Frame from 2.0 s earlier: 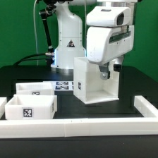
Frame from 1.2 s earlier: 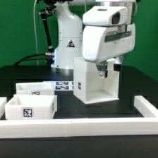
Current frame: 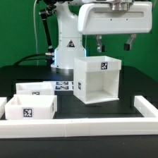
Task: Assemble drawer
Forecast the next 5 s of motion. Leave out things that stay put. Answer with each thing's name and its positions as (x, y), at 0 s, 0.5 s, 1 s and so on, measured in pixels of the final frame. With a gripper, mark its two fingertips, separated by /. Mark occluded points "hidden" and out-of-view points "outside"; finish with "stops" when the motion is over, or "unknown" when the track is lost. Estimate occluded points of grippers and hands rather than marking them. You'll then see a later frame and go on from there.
white drawer housing: (97, 79) (97, 79) (97, 79) (97, 79) (98, 79) (98, 80) (98, 82) (100, 88) (102, 93) (104, 94) (108, 92)
gripper: (104, 51)/(125, 50) (103, 51)/(124, 50) (105, 59)/(124, 57) (105, 64)/(124, 63) (113, 64)/(116, 63) (114, 64)/(115, 64) (116, 66)/(117, 66) (115, 71)/(116, 71) (123, 77)/(125, 77) (124, 77)/(126, 77) (131, 78)/(133, 78)

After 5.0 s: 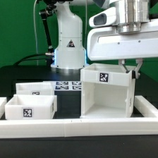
white drawer housing: (108, 92) (112, 92) (117, 92) (127, 95) (131, 96) (131, 96) (127, 96) stops
gripper: (131, 78)/(133, 78) (132, 77)/(133, 77) (129, 77)/(131, 77) (131, 83)/(132, 84) (133, 85)/(134, 86) (128, 81)/(140, 84) (106, 67)/(129, 64) (98, 65)/(125, 61) (85, 65)/(114, 59) (62, 73)/(90, 70) (53, 75)/(80, 71)

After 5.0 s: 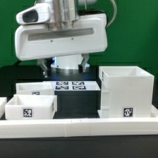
small white drawer tray: (31, 109) (31, 109) (31, 109) (31, 109) (30, 109) (30, 109) (39, 104) (48, 106) (58, 108) (70, 110) (79, 110)
gripper: (53, 75)/(80, 71) (41, 93)/(68, 90) (39, 108)/(65, 107) (39, 112)/(64, 111) (50, 112)/(52, 111) (50, 112)/(52, 111) (55, 105)/(57, 104) (56, 106)/(57, 105) (62, 106)/(62, 106) (68, 107)/(68, 106) (70, 107)/(70, 106)

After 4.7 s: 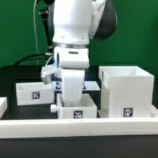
white drawer housing: (127, 96) (127, 96) (127, 96) (127, 96) (129, 96) (132, 96) stops
small white drawer tray: (76, 110) (81, 110) (86, 110) (90, 110) (93, 111) (96, 111) (97, 111) (97, 111) (96, 111) stops
gripper: (67, 107)/(66, 107) (75, 107)/(75, 106) (76, 107)/(76, 106) (81, 108)/(81, 108) (86, 108)/(86, 108) (89, 109)/(89, 108) (88, 109)/(88, 108) (89, 109)/(89, 108) (87, 108)/(87, 107) (87, 104)/(86, 97) (74, 95)/(71, 86)

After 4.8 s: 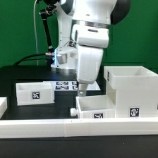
small white drawer tray: (96, 112) (96, 112) (96, 112) (96, 112) (98, 111) (100, 111) (104, 111) (109, 111) (119, 111) (123, 110) (128, 110)
gripper: (80, 95)/(78, 87) (71, 95)/(69, 87) (62, 103)/(60, 93) (57, 112)/(57, 100) (67, 118)/(65, 105) (74, 118)/(73, 105) (87, 117)/(84, 104) (88, 118)/(85, 105) (94, 117)/(89, 105) (104, 117)/(98, 104) (96, 117)/(91, 104)

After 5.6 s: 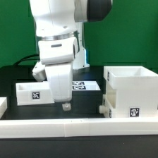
small white drawer tray: (35, 94) (35, 94) (35, 94) (35, 94) (35, 94) (35, 94) (35, 94) (35, 94) (34, 94) (41, 93) (53, 90)
gripper: (67, 108)/(67, 96) (56, 96)/(59, 86) (53, 97)/(63, 86) (38, 86)/(57, 80) (32, 82)/(54, 78) (34, 84)/(56, 81) (38, 91)/(59, 89) (39, 95)/(57, 93) (47, 94)/(49, 94) (49, 94)/(50, 94) (68, 89)/(69, 89)

